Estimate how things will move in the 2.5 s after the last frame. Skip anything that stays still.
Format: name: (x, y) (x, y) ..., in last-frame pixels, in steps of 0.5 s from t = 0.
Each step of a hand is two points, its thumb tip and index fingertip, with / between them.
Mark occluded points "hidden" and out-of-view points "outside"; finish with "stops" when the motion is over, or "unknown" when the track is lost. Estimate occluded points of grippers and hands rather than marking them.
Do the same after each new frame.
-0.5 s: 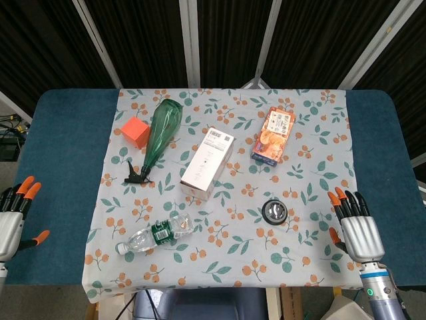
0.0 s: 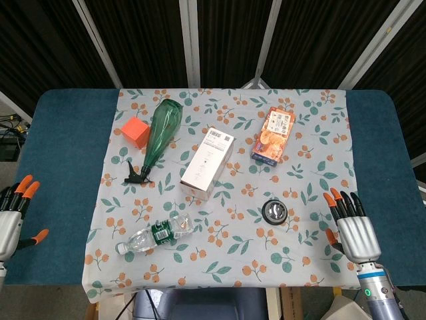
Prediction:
right robot hand: (328, 230)/(325, 194) (309, 226)/(298, 197) (292, 231)/(280, 204) (291, 234)/(279, 207) (303, 228)/(294, 198) (321, 219)/(317, 185)

